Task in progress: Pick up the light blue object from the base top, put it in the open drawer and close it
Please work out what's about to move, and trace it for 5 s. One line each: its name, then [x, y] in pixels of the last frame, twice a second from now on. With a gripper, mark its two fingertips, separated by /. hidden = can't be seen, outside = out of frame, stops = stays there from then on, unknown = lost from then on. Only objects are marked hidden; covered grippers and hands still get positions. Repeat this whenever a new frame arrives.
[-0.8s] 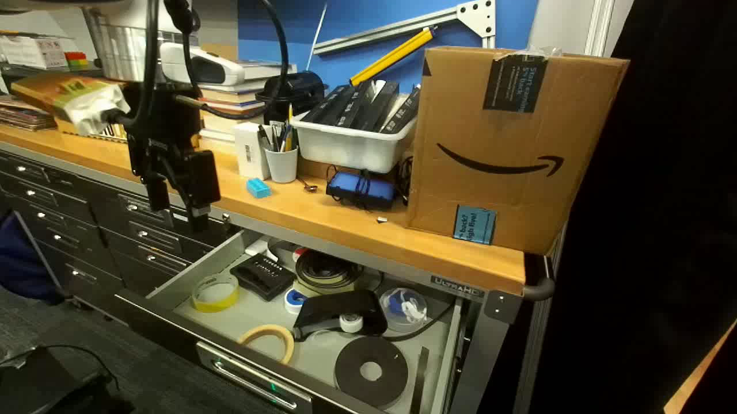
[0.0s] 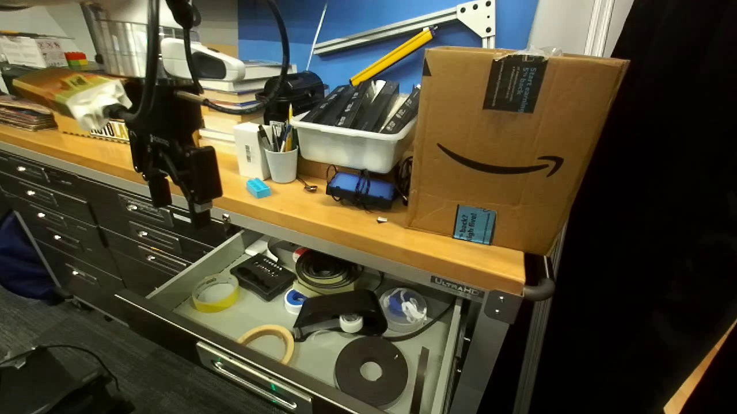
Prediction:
light blue block: [258, 187] [258, 187] [258, 187] [257, 187] [253, 185] [249, 189] [245, 209] [241, 229] [232, 288] hidden hidden
gripper: [202, 227]/[166, 207] [243, 200]/[206, 188] [271, 189]/[236, 181] [282, 197]/[249, 189] [273, 199]/[239, 190] [260, 192]/[232, 187] [260, 192]/[250, 190] [252, 231]/[242, 227] [231, 285]/[217, 277] [227, 323]/[191, 299] [194, 380]/[154, 345]

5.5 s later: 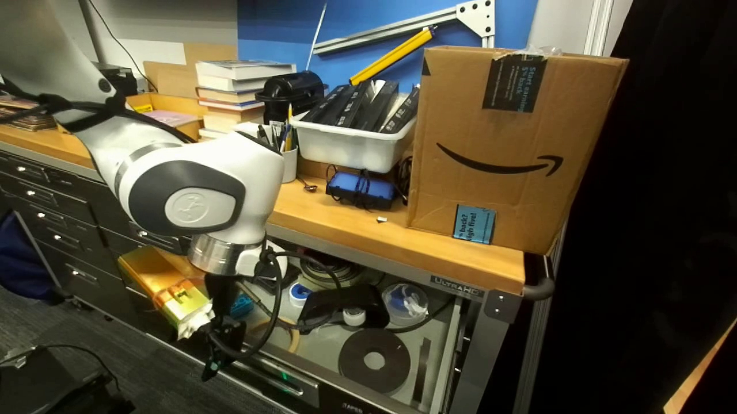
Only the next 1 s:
black drawer with metal handle: [309, 320] [323, 302] [337, 284]
gripper: [207, 377]/[175, 342] [249, 319]/[224, 293] [279, 277]/[254, 260]

